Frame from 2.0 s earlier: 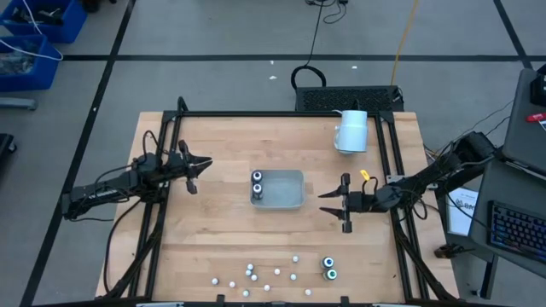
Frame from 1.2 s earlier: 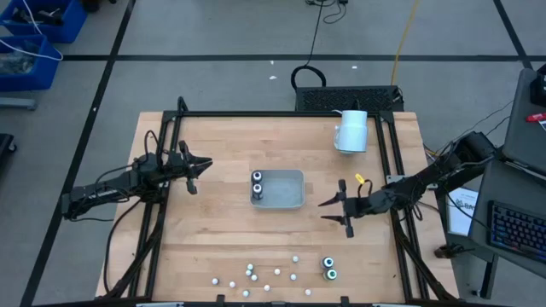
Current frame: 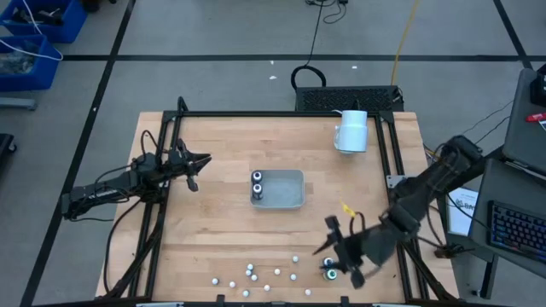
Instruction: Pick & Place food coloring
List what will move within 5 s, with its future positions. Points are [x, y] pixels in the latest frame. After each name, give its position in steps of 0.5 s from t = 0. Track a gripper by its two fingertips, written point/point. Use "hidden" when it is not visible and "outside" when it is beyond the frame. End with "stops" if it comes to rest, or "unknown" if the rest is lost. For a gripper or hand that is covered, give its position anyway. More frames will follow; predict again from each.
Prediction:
robot's right gripper: [321, 269]/[316, 257] [332, 274]/[330, 263] [329, 266]/[328, 255] [335, 252]/[333, 240] [338, 257]/[335, 240] [333, 260]/[330, 243] [332, 266]/[327, 249] [329, 266]/[325, 250] [328, 266]/[324, 251] [327, 266]/[323, 253] [323, 269]/[319, 253]

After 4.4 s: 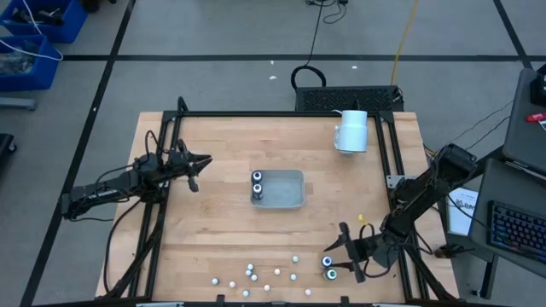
blue food coloring bottle: [326, 262] [324, 260] [322, 259] [320, 258] [320, 257] [314, 240] [295, 199] [275, 181] [270, 177] stops
robot's right gripper: [328, 266]/[324, 253] [323, 269]/[319, 253] [320, 265]/[316, 251] [318, 265]/[314, 251] [316, 261]/[314, 253] [309, 246]/[307, 239] [288, 196]/[288, 188] [268, 180]/[269, 173] [264, 175]/[265, 169] stops

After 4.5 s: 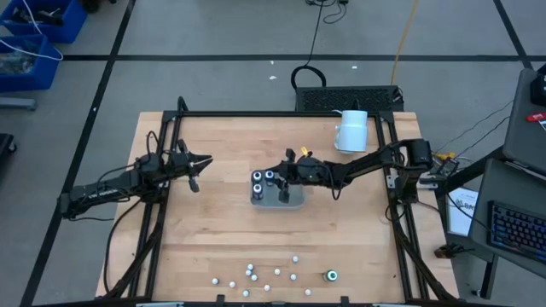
robot's right gripper: [263, 175]/[264, 169] [264, 173]/[265, 167] [263, 176]/[264, 170] [260, 178]/[262, 172] [260, 178]/[262, 171] [259, 175]/[262, 166] [277, 180]/[278, 171] [306, 211]/[306, 211] [325, 217]/[325, 217] [320, 238]/[320, 238] [316, 246]/[316, 246]

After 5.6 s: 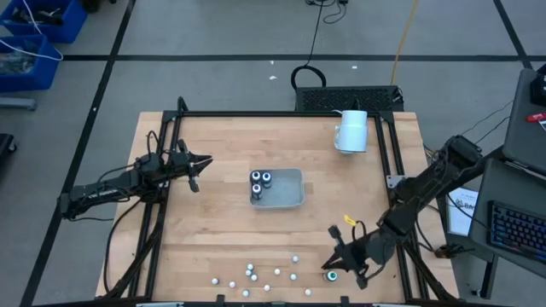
green food coloring bottle: [329, 276] [329, 276] [329, 276] [329, 276] [329, 276] [330, 275] [330, 275] [330, 276] [322, 265] [292, 232] [274, 208]
robot's right gripper: [321, 267]/[321, 267] [335, 283]/[328, 269] [331, 284]/[324, 269] [331, 284]/[325, 270] [331, 282]/[326, 269] [333, 279]/[327, 267] [333, 280]/[327, 268] [333, 282]/[328, 273] [325, 274]/[322, 267] [291, 240]/[289, 233] [268, 189]/[268, 182]

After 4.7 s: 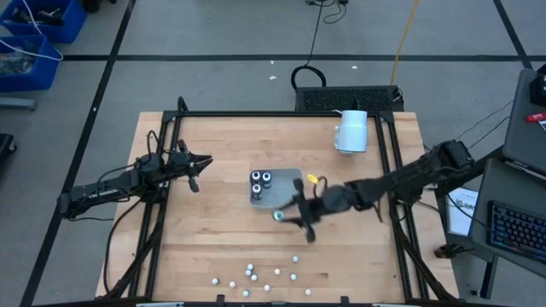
green food coloring bottle: [278, 217] [271, 203] [266, 192] stops
robot's left gripper: [213, 157]/[214, 160] [213, 157]/[213, 160] [213, 157]/[213, 159] [213, 156]/[213, 159] [213, 157]/[214, 160] [213, 157]/[214, 160] [213, 157]/[214, 160] [213, 157]/[214, 160] [213, 157]/[214, 160] [212, 163]/[212, 163] [228, 189]/[228, 189]
robot's right gripper: [276, 215]/[274, 208] [264, 190]/[264, 184] [263, 192]/[263, 185] [262, 191]/[263, 184] [265, 189]/[265, 178] [304, 186]/[304, 185] [325, 186]/[325, 186] [341, 176]/[341, 176] stops

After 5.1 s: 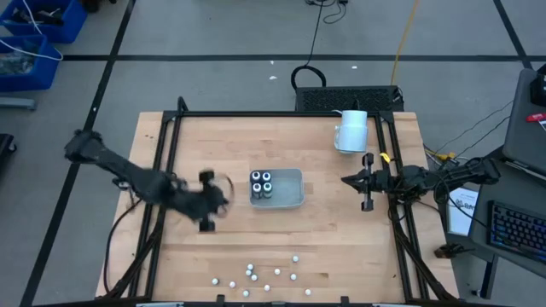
robot's left gripper: [230, 203]/[230, 203] [221, 258]/[221, 263] [214, 272]/[215, 287] [217, 274]/[217, 290] [214, 271]/[214, 286] [216, 274]/[216, 288] [216, 275]/[216, 287] [215, 279]/[215, 284] [219, 270]/[219, 274] [266, 230]/[265, 234] [283, 188]/[283, 191]

